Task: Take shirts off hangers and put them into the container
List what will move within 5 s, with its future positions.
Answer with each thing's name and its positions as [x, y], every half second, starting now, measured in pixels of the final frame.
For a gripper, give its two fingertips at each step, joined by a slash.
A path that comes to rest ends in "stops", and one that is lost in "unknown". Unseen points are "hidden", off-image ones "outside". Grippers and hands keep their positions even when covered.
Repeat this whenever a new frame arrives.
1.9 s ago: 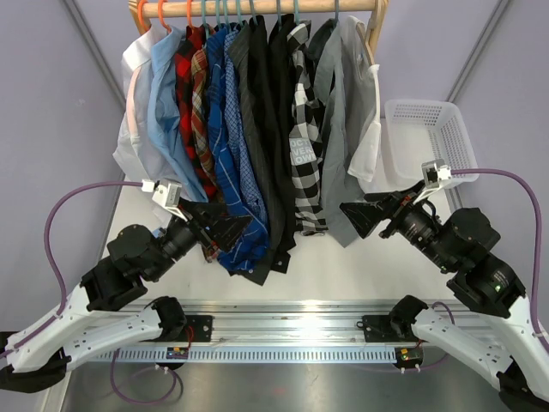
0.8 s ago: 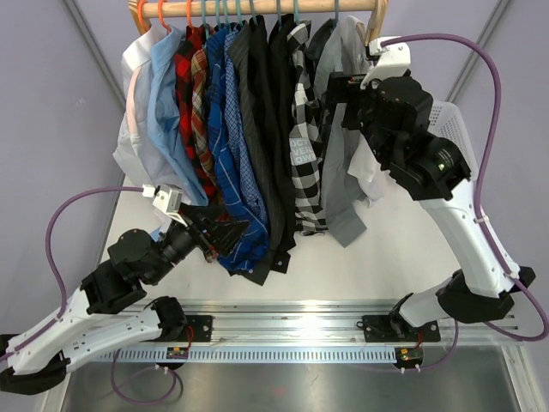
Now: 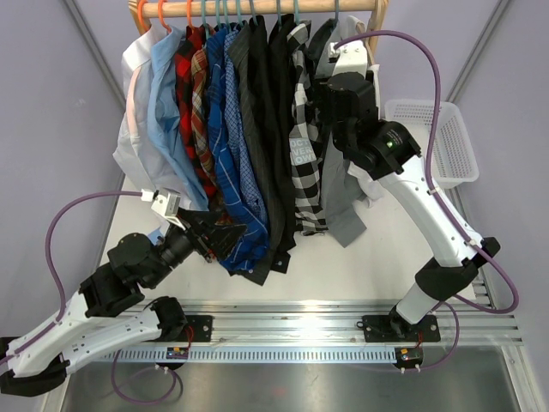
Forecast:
grey button-up shirt: [338, 137] [340, 136] [343, 132] [342, 126] [353, 130] [370, 185] [386, 230] [392, 251] [395, 262] [393, 259] [380, 242]
blue-grey plastic hanger: [335, 57] [340, 57] [344, 54] [346, 52] [358, 75] [363, 145] [371, 193] [375, 214] [376, 220] [377, 218] [364, 200]
robot's left gripper: [222, 213]/[246, 224] [224, 215]/[247, 226] [225, 214]/[248, 225] [224, 216]/[247, 227] [229, 215]/[252, 226] [254, 178]/[282, 190] [321, 167]/[349, 180] [354, 157]/[384, 173] [365, 182]/[397, 198] [381, 191]/[382, 192] [369, 176]/[370, 176]
robot's right gripper: [327, 100]/[353, 97] [342, 97]/[347, 96] [357, 72]/[362, 72] [357, 59]/[363, 59] [392, 82]/[398, 83] [395, 176]/[399, 176] [430, 219]/[434, 218] [434, 240]/[437, 238] [436, 244]/[439, 242] [437, 243]/[441, 241] [422, 249]/[445, 234]

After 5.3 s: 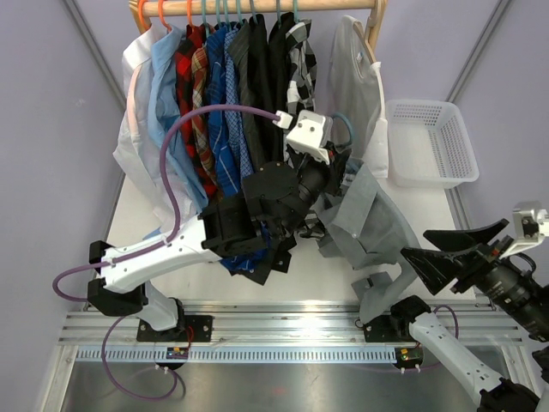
grey button-up shirt: [369, 228] [379, 220] [384, 223] [378, 228] [361, 244] [350, 248] [369, 255] stops
blue-grey plastic hanger: [353, 186] [354, 165] [320, 173] [286, 209] [294, 249] [283, 265] [331, 260] [361, 232] [367, 224] [368, 214] [407, 169]
robot's left gripper: [346, 146]/[348, 146] [358, 118]/[359, 119] [297, 125]/[299, 125] [269, 150]/[271, 150] [316, 229]/[317, 230] [290, 229]/[292, 229] [326, 214]/[328, 215] [351, 182]/[352, 183] [358, 179]/[359, 180] [355, 173]/[356, 174] [290, 196]/[327, 213]
robot's right gripper: [404, 246]/[425, 230] [398, 243]/[398, 243] [460, 237]/[460, 237] [476, 227]/[476, 227] [417, 211]/[417, 211] [380, 204]/[408, 212] [382, 214]/[406, 209] [375, 240]/[397, 233] [379, 249]/[396, 244] [384, 247]/[387, 246] [434, 236]/[438, 235]

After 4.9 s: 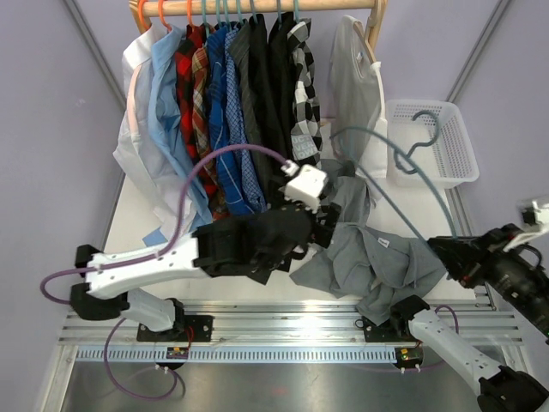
grey button-up shirt: [367, 254] [367, 254] [367, 254] [367, 254] [367, 254] [367, 254] [367, 254] [367, 253] [367, 250] [405, 233] [457, 210]
blue-grey plastic hanger: [403, 172] [387, 126] [353, 73] [346, 62] stops
robot's left gripper: [296, 196]/[332, 213] [256, 208]/[293, 219] [243, 221]/[279, 231] [236, 224]/[270, 233] [238, 225]/[273, 234] [239, 225]/[273, 234] [241, 226]/[276, 236] [239, 228]/[274, 237] [236, 230]/[270, 238] stops
robot's right gripper: [431, 237]/[435, 236] [415, 197]/[419, 197] [366, 113]/[370, 113] [353, 79]/[357, 79] [344, 111]/[378, 112] [383, 173]/[418, 174] [354, 229]/[385, 236] [341, 244]/[367, 253] [363, 244]/[363, 244] [442, 196]/[442, 196] [502, 172]/[502, 172]

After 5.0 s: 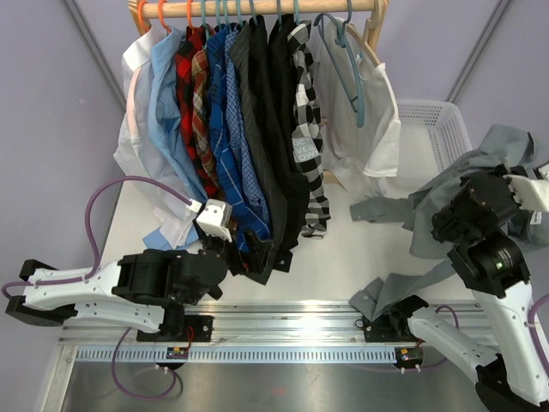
grey button-up shirt: [461, 209] [455, 152] [445, 98] [447, 86] [436, 113] [424, 138] [425, 146] stops
robot's left gripper: [238, 232]/[270, 241] [234, 229]/[266, 238] [224, 228]/[256, 236] [224, 225]/[257, 233] [222, 230]/[254, 235] [226, 232]/[258, 239] [228, 235]/[259, 241] [224, 234]/[255, 240] [217, 232]/[246, 238] stops
robot's right gripper: [501, 168]/[501, 168] [494, 78]/[494, 78] [477, 10]/[477, 10] outside [442, 71]/[442, 71] [438, 108]/[441, 110] [417, 140]/[436, 157] [472, 49]/[497, 74] [367, 112]/[396, 109] [289, 107]/[321, 97] [299, 85]/[329, 81]

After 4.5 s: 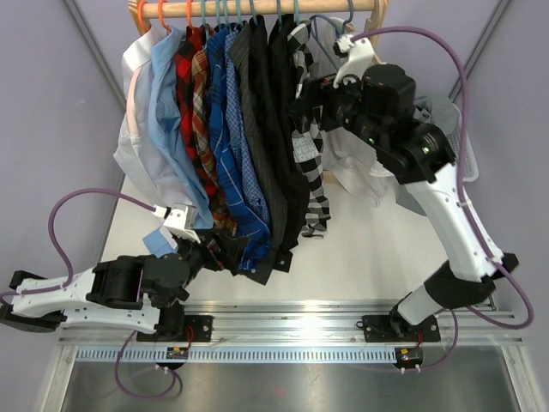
black-and-white checkered shirt: [308, 142] [310, 140] [313, 139] [315, 137] [321, 129] [338, 146] [353, 194] [363, 238] [363, 245] stops
teal plastic hanger: [298, 58] [302, 58] [305, 57] [308, 56] [316, 53] [336, 83] [349, 143] [355, 198] [357, 208] [356, 206] [355, 203]
robot's left gripper: [217, 230]/[247, 236] [214, 232]/[243, 237] [213, 234]/[241, 238] [213, 236]/[241, 240] [215, 237]/[243, 241] [218, 237]/[247, 242] [236, 215]/[269, 225] [309, 162]/[344, 174] [351, 162]/[384, 176] [359, 165]/[388, 174] [376, 162]/[386, 166]
robot's right gripper: [289, 107]/[321, 97] [299, 85]/[329, 81] [308, 90]/[323, 88] [316, 88]/[320, 88] [324, 76]/[328, 75] [370, 79]/[375, 79] [387, 174]/[391, 173] [397, 229]/[401, 228] [401, 236]/[404, 235] [400, 236]/[403, 235] [394, 236]/[397, 235]

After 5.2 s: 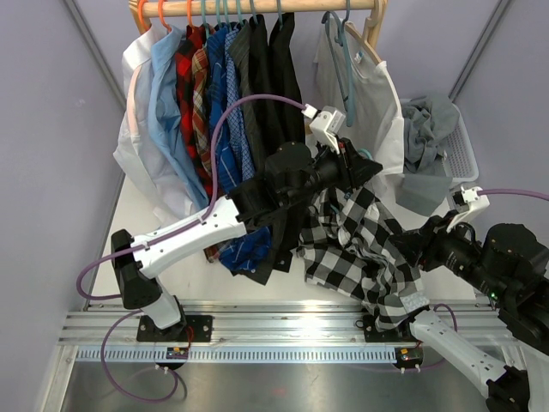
black-and-white checkered shirt: [360, 245] [354, 227] [348, 213] [358, 208] [375, 203] [377, 226] [375, 242] [371, 245] stops
teal plastic hanger: [354, 202] [349, 176] [344, 151] [331, 146] [300, 154] [283, 191] [283, 241] [293, 228] [353, 212] [357, 214] [357, 215]
robot's left gripper: [377, 163]/[381, 165] [367, 122]/[369, 123] [362, 103]/[364, 104] [346, 99]/[348, 100] [288, 87]/[290, 87] [319, 146]/[320, 146] [270, 190]/[271, 190] [305, 182]/[306, 182] [368, 147]/[369, 147] [369, 150]/[370, 150] [371, 152]/[372, 152]
robot's right gripper: [390, 236]/[399, 233] [382, 238]/[400, 231] [381, 237]/[387, 235] [404, 228]/[404, 228] [487, 229]/[487, 229] [440, 219]/[440, 219] [389, 213]/[417, 214] [362, 234]/[380, 220] [364, 239]/[383, 227] [354, 233]/[372, 224] [349, 228]/[366, 223]

